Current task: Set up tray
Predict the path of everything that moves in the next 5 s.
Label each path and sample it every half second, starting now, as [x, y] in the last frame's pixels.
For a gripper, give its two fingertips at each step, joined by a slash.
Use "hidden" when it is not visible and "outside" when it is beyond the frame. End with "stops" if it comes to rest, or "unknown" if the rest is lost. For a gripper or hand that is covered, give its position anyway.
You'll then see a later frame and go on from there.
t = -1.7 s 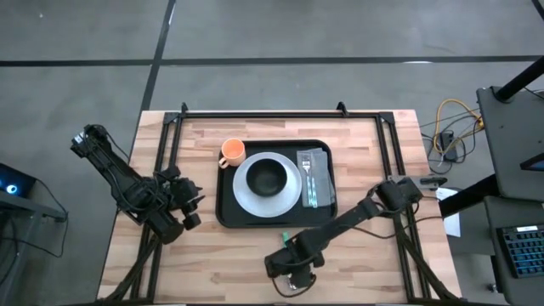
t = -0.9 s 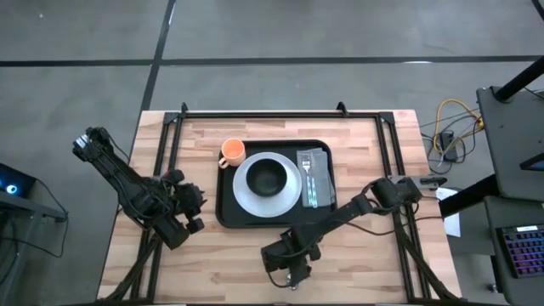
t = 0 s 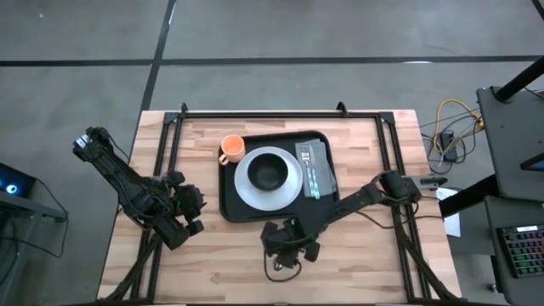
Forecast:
spoon with green handle: [282, 246] [295, 214] [308, 183] [319, 158] [322, 165] [323, 169] stops
robot's left gripper: [204, 196]/[207, 202] [205, 197]/[207, 202] [206, 198]/[209, 204] [207, 199]/[209, 204] [207, 199]/[209, 204] [207, 199]/[209, 204] [206, 200]/[209, 206] [206, 201]/[208, 206] [208, 192]/[210, 198] [198, 159]/[201, 164] [228, 158]/[230, 164]
robot's right gripper: [285, 248]/[284, 248] [281, 228]/[281, 227] [311, 153]/[312, 153] [313, 152]/[313, 152] [315, 162]/[316, 162] [319, 166]/[320, 166] [317, 168]/[321, 168] [316, 164]/[321, 163] [328, 151]/[332, 148] [351, 161]/[355, 158] [324, 172]/[326, 168]

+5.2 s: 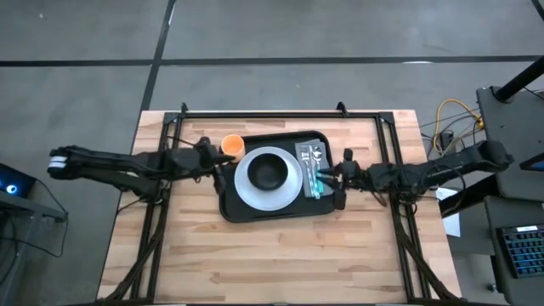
robot's left gripper: [235, 158]/[237, 163] [240, 164]/[242, 169] [236, 176]/[237, 181] [230, 180]/[230, 185] [222, 182]/[221, 188] [217, 181]/[217, 186] [218, 177]/[218, 182] [220, 180]/[221, 185] [221, 183]/[222, 187] stops
robot's right gripper: [316, 176]/[316, 172] [342, 178]/[342, 173] [358, 181]/[356, 176] [357, 185]/[356, 181] [361, 184]/[359, 180] [367, 194]/[365, 190] [366, 182]/[364, 178] [367, 179]/[366, 175] [355, 187]/[354, 183] [350, 191]/[349, 187] [344, 173]/[345, 169]

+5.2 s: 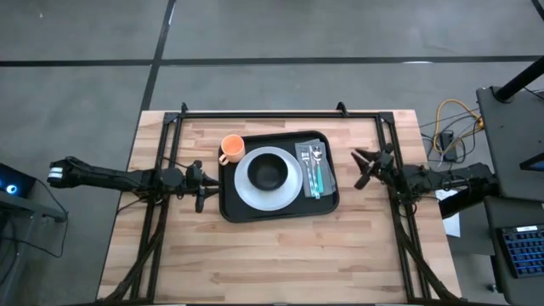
robot's left gripper: [221, 185]/[222, 189] [221, 185]/[222, 189] [222, 185]/[222, 189] [221, 182]/[222, 186] [217, 175]/[217, 180] [215, 174]/[215, 179] [215, 174]/[215, 179] [216, 175]/[216, 179] [219, 178]/[219, 182] [221, 181]/[221, 186] [222, 183]/[222, 188]
robot's right gripper: [351, 154]/[353, 151] [346, 163]/[347, 160] [341, 172]/[342, 168] [338, 176]/[339, 173] [338, 176]/[339, 172] [338, 175]/[339, 172] [338, 175]/[339, 172] [343, 170]/[344, 167] stops

